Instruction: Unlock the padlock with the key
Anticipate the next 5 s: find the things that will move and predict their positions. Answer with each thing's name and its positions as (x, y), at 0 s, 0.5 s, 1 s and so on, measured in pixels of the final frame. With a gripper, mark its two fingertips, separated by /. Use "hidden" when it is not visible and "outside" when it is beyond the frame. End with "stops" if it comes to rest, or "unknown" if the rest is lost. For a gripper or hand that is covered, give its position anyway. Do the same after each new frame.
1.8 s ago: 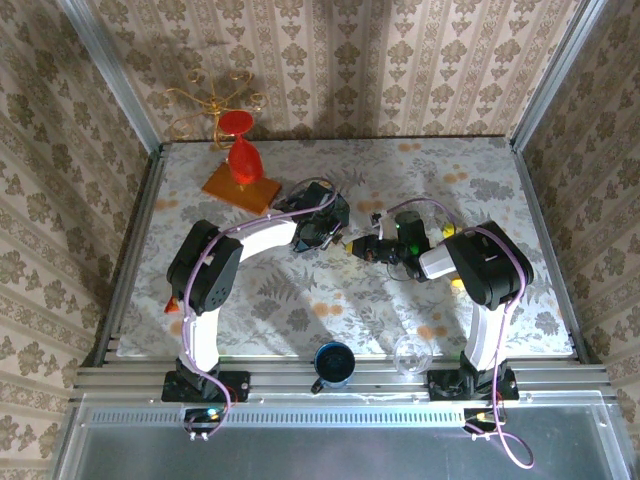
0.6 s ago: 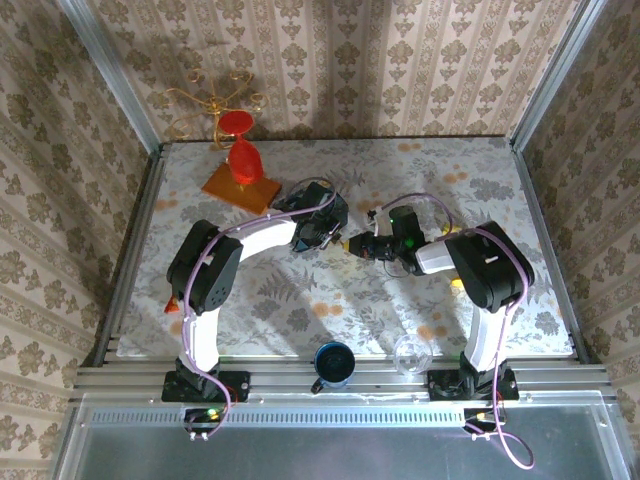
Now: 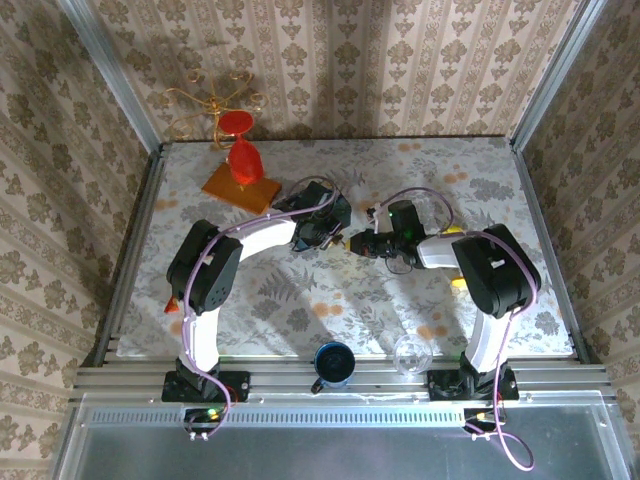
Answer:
blue painted tin box: (316, 218) (314, 218) (317, 225) (320, 231) (321, 234) (320, 233) (319, 232) (316, 231) (313, 229) (315, 229) (322, 234)
small black padlock: (337, 238) (334, 240) (336, 248) (338, 255) (339, 257) (339, 256) (338, 254) (336, 253) (335, 251) (338, 250) (344, 255)
small silver key: (345, 244) (342, 246) (344, 253) (346, 259) (347, 261) (347, 260) (346, 259) (343, 257) (342, 256) (346, 255) (351, 262)
robot's left gripper: (334, 239)/(340, 232) (331, 241)/(337, 234) (331, 254)/(337, 248) (335, 258)/(341, 252) (337, 258)/(343, 251) (337, 255)/(343, 248) (337, 257)/(343, 250) (335, 253)/(341, 247) (332, 252)/(338, 245) (334, 253)/(339, 246) (343, 256)/(348, 249)
robot's right gripper: (346, 246)/(346, 246) (344, 248)/(344, 248) (343, 262)/(343, 262) (348, 263)/(348, 263) (349, 261)/(349, 261) (349, 257)/(349, 257) (346, 259)/(346, 259) (345, 254)/(345, 254) (342, 253)/(342, 253) (344, 250)/(346, 255) (356, 245)/(363, 251)

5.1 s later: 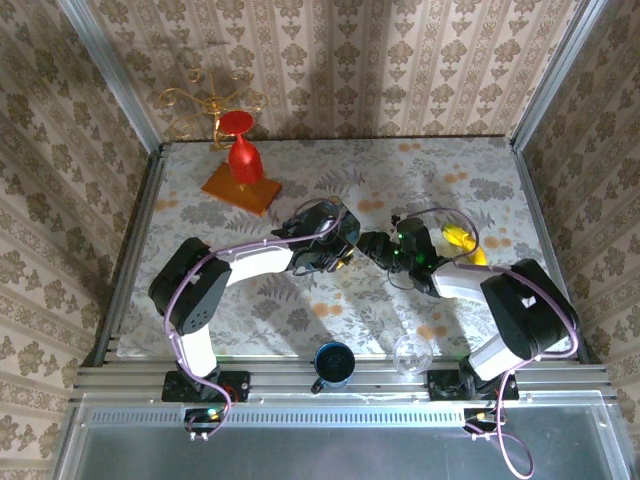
robot's left gripper: (344, 258)/(350, 251) (344, 260)/(350, 253) (345, 260)/(351, 253) (346, 259)/(351, 252) (346, 259)/(351, 252) (346, 259)/(351, 252) (345, 259)/(351, 252) (339, 258)/(345, 252) (343, 268)/(362, 245) (333, 258)/(354, 232) (291, 227)/(325, 216)
robot's right gripper: (358, 242)/(365, 248) (364, 242)/(370, 245) (358, 252)/(363, 254) (356, 256)/(360, 258) (355, 257)/(359, 259) (356, 261)/(360, 263) (355, 263)/(356, 264) (349, 263)/(349, 263) (349, 259)/(349, 259) (354, 263)/(354, 263) (357, 264)/(357, 264)

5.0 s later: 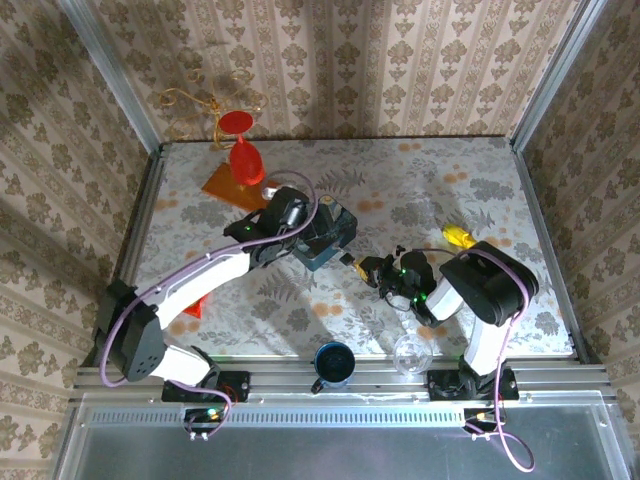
small black padlock: (346, 258) (348, 264) (345, 270) (345, 270) (344, 270) (342, 268) (340, 266) (339, 266) (338, 265) (336, 264) (333, 261)
small silver key: (355, 265) (357, 271) (349, 280) (349, 280) (348, 280) (345, 278) (342, 276) (341, 276) (339, 275) (337, 274) (334, 272)
robot's left gripper: (290, 228)/(324, 216) (265, 235)/(301, 228) (268, 245)/(303, 238) (267, 245)/(303, 241) (270, 249)/(305, 246) (271, 244)/(305, 242) (271, 237)/(305, 236) stops
robot's right gripper: (357, 264)/(357, 264) (358, 268)/(358, 268) (353, 280)/(360, 285) (354, 269)/(364, 274) (353, 255)/(361, 257) (347, 263)/(354, 265) (344, 265)/(351, 267) (342, 265)/(349, 268) (340, 264)/(346, 267) (339, 263)/(343, 265) (338, 262)/(339, 262)

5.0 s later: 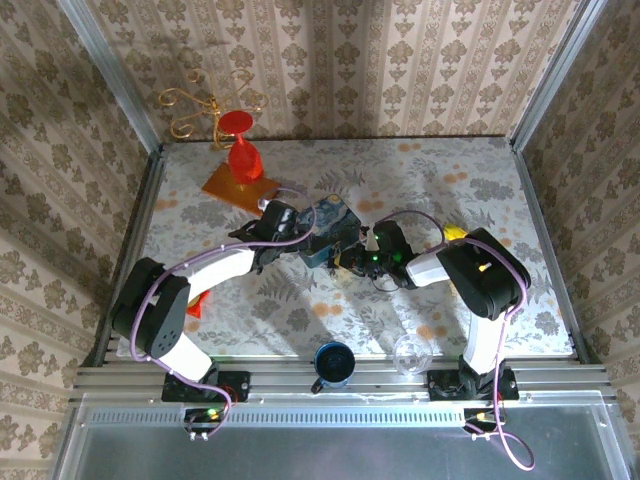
small black padlock: (333, 261) (337, 262) (338, 262) (340, 263) (339, 263) (339, 260) (338, 256) (338, 252) (337, 249) stops
small silver key: (334, 272) (336, 273) (336, 273) (339, 273) (338, 273) (340, 269) (342, 264) (344, 259) (343, 256) stops
robot's left gripper: (267, 237)/(301, 233) (261, 235)/(295, 231) (257, 235)/(291, 230) (278, 241)/(312, 238) (288, 244)/(312, 239) (285, 241)/(308, 236) stops
robot's right gripper: (338, 262)/(339, 262) (344, 261)/(344, 261) (344, 261)/(344, 261) (346, 262)/(346, 262) (346, 262)/(346, 262) (346, 259)/(346, 259) (347, 257)/(347, 257) (346, 252)/(346, 252) stops

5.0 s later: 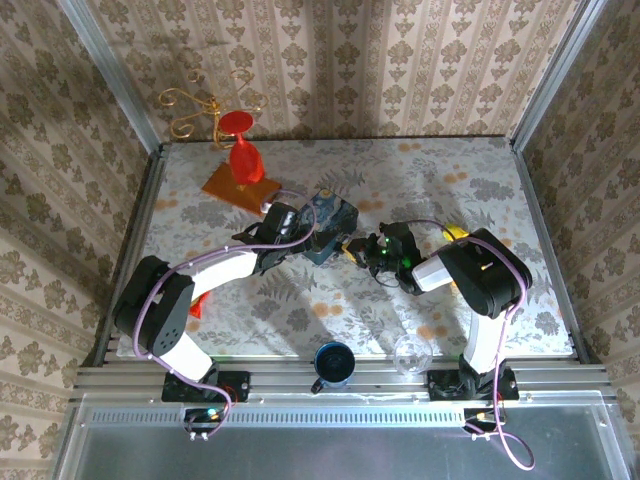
blue painted tin box: (324, 226) (324, 226) (325, 226) (319, 224) (321, 224) (318, 223) (315, 224) (313, 227) stops
small black padlock: (338, 246) (339, 245) (339, 245) (336, 241) (339, 240) (349, 239) (366, 244) (378, 251) (383, 264) (380, 267) (375, 264)
small silver key: (345, 253) (346, 252) (346, 252) (343, 248) (346, 247) (352, 248) (366, 254) (378, 260) (385, 273) stops
robot's left gripper: (283, 240)/(307, 235) (283, 240)/(307, 235) (283, 240)/(307, 235) (282, 240)/(306, 234) (282, 240)/(306, 235) (279, 241)/(302, 235) (278, 240)/(301, 235) (266, 241)/(287, 237) (255, 246)/(285, 240) stops
robot's right gripper: (346, 248)/(346, 248) (348, 246)/(348, 246) (348, 246)/(348, 246) (344, 242)/(344, 242) (347, 241)/(347, 241) (350, 234)/(350, 234) (367, 243)/(367, 243) (394, 245)/(394, 245) (397, 260)/(397, 260) (384, 268)/(384, 268) (377, 261)/(377, 261)

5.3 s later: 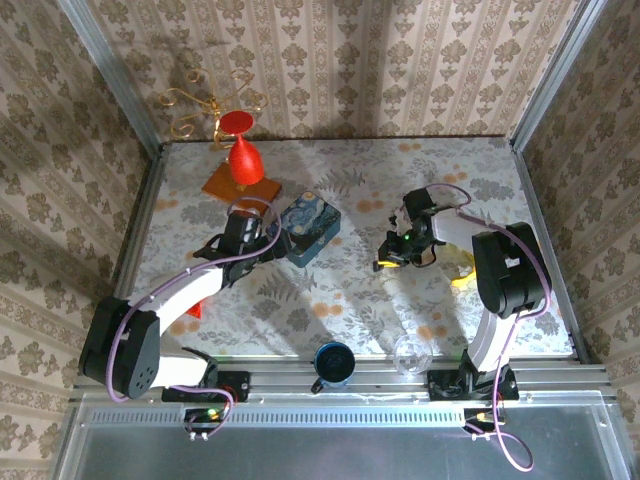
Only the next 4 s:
blue painted tin box: (309, 229) (309, 229) (308, 229) (310, 230) (319, 236) (327, 242) stops
robot's left gripper: (252, 249)/(283, 240) (254, 249)/(285, 240) (263, 249)/(292, 240) (275, 243)/(295, 236) (291, 236)/(307, 231) (295, 239)/(313, 235) (277, 228)/(303, 221) (203, 236)/(239, 227) (169, 247)/(206, 236)
robot's right gripper: (381, 262)/(383, 262) (384, 248)/(399, 252) (341, 201)/(362, 203) (324, 205)/(337, 205) (345, 222)/(355, 224) (351, 235)/(362, 237) (362, 231)/(379, 235) (418, 230)/(454, 242) (446, 234)/(482, 248)

